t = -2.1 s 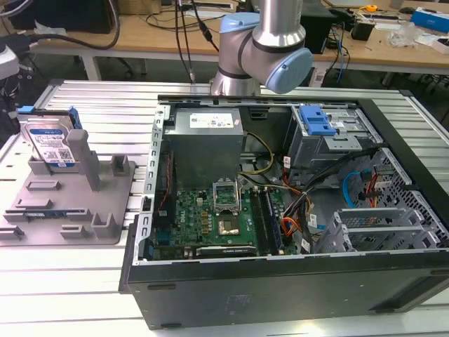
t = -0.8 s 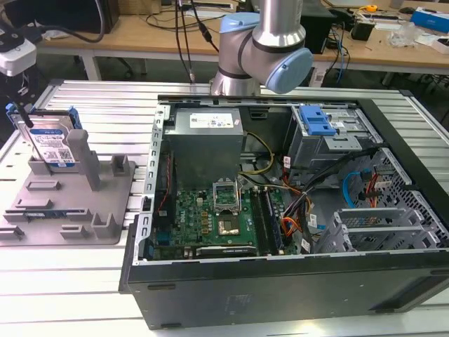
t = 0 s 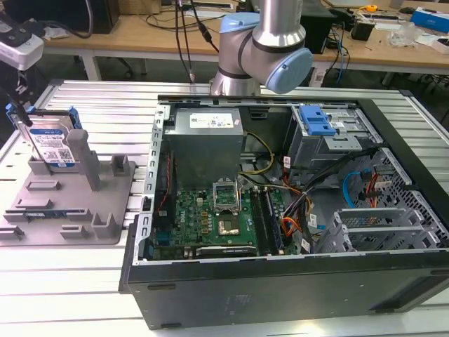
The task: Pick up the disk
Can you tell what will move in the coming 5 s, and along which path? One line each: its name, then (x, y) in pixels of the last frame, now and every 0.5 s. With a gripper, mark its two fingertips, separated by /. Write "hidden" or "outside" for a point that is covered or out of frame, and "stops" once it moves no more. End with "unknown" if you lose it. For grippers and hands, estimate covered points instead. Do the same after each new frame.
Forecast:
black robot gripper: (30, 125)/(0, 136) (28, 124)/(0, 138) (27, 124)/(0, 140) (26, 124)/(0, 142) (25, 123)/(2, 143) (24, 123)/(4, 143) (23, 122)/(6, 144) (25, 118)/(9, 139) (27, 114)/(12, 133) (29, 110)/(15, 128) (31, 106)/(18, 122)

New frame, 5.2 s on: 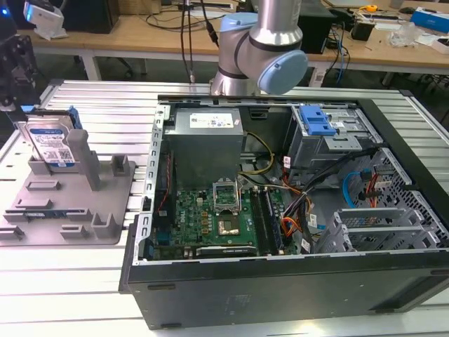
black robot gripper: (32, 104)/(19, 120) (32, 99)/(20, 113) (29, 97)/(17, 111) (28, 97)/(16, 110) (28, 98)/(16, 111) (28, 101)/(16, 114) (29, 103)/(17, 117) (30, 106)/(18, 119) (30, 108)/(19, 122) (31, 110)/(21, 124) (32, 112)/(22, 127)

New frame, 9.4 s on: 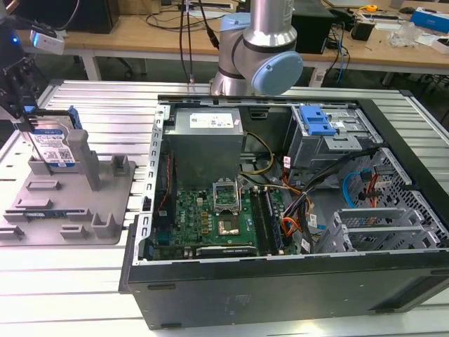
hard disk in blue caddy: (51, 140) (51, 140) (51, 140) (51, 140) (51, 140) (51, 140) (51, 140) (50, 140) (49, 136) (47, 129) (43, 120)
black robot gripper: (34, 117)/(26, 131) (34, 119)/(27, 131) (33, 122)/(29, 131) (33, 123)/(29, 131) (33, 123)/(29, 131) (32, 124)/(29, 131) (32, 124)/(29, 131) (32, 124)/(29, 130) (30, 121)/(27, 127) (26, 113)/(23, 119) (20, 103)/(17, 109)

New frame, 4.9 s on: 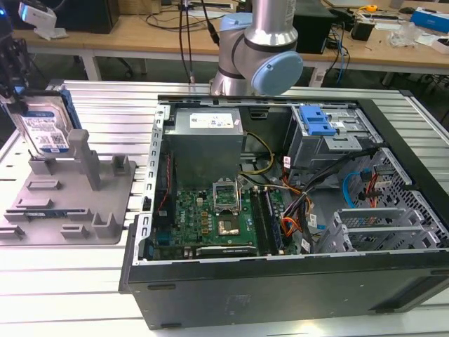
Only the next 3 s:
hard disk in blue caddy: (44, 123) (39, 110) (35, 97) (28, 83) (20, 67) (14, 52) (10, 44)
black robot gripper: (22, 106)/(19, 112) (14, 92)/(11, 98) (7, 77)/(4, 84) (2, 69)/(0, 75) outside outside outside

